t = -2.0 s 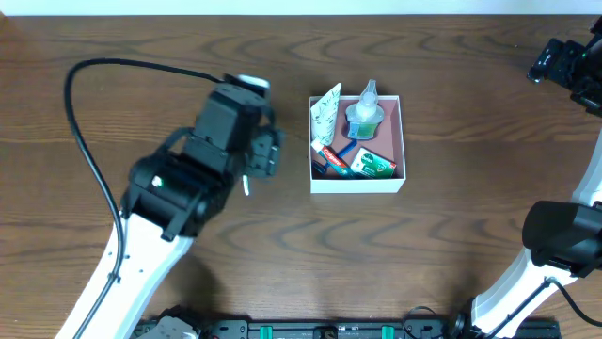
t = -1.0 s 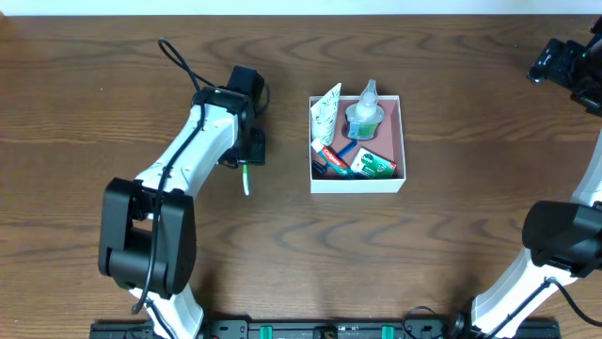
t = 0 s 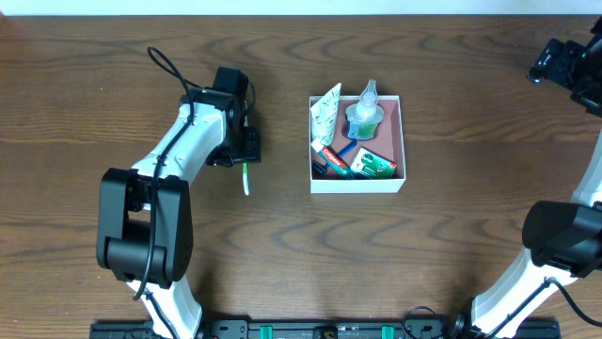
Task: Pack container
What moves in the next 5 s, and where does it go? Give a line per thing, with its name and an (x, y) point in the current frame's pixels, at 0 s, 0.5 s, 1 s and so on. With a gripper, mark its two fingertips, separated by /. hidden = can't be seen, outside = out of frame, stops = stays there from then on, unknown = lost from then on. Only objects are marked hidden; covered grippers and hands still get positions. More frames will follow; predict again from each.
green and white toothbrush: (245, 154) (245, 154) (245, 154) (245, 154) (245, 154) (240, 137) (241, 93) (296, 88) (356, 118) (378, 144) (376, 156)
robot's left gripper: (226, 160)/(253, 158) (226, 163)/(253, 161) (228, 167)/(252, 165) (228, 173)/(251, 171) (232, 172)/(246, 171) (239, 172)/(240, 172) (238, 124)/(239, 124) (294, 112)/(295, 113) (361, 145)/(362, 146) (363, 156)/(366, 158) (350, 149)/(359, 155)

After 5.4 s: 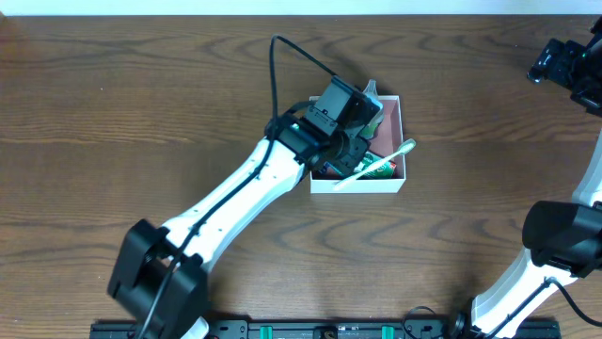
green and white toothbrush: (374, 165) (374, 165) (374, 165) (374, 165) (374, 165) (374, 167) (374, 170) hidden hidden hidden (359, 144)
robot's left gripper: (346, 138)/(363, 150) (344, 141)/(361, 154) (344, 149)/(359, 162) (355, 159)/(370, 174) (352, 168)/(366, 182) (355, 166)/(369, 180) (361, 169)/(370, 177) (365, 171)/(365, 172) (360, 166)/(363, 168) (341, 147)/(362, 166) (327, 113)/(366, 145)

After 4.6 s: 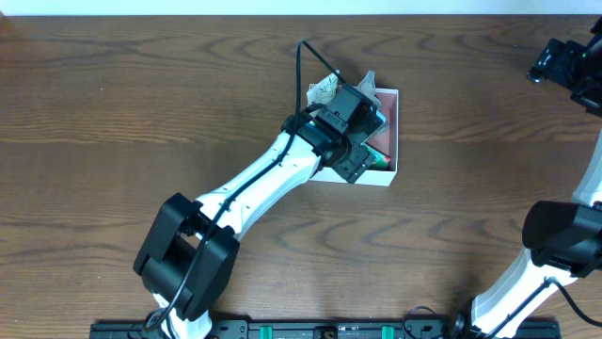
robot's left gripper: (338, 142)/(364, 165) (315, 110)/(358, 144) (162, 177)/(229, 191) (91, 256)/(157, 237) (102, 266)/(164, 246) (101, 268)/(161, 246) (94, 284)/(150, 265) (146, 211)/(200, 207) (159, 195)/(208, 190) (154, 197)/(199, 187) (154, 197)/(199, 187)

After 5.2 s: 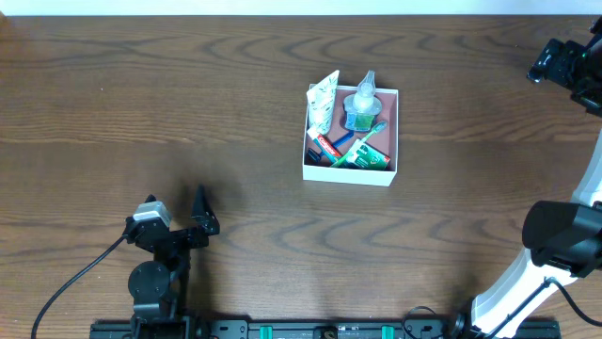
robot's right gripper: (538, 80)/(590, 107) (538, 80)/(590, 107) (538, 80)/(591, 106) (596, 76)/outside outside (558, 229)/outside (527, 201)/(591, 220) (477, 190)/(525, 198) (461, 185)/(505, 188) (456, 185)/(500, 188) (468, 178)/(512, 183)

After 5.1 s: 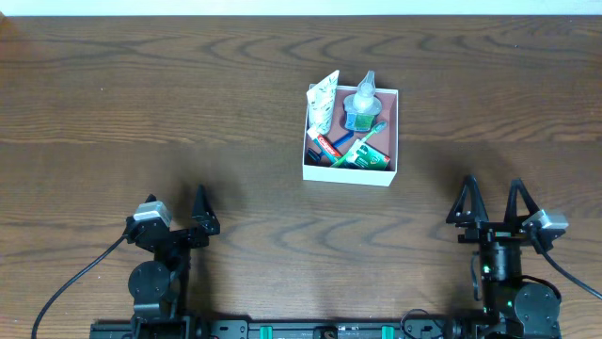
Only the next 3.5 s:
robot's right gripper: (470, 176)/(515, 180) (463, 177)/(506, 182) (452, 184)/(493, 193) stops

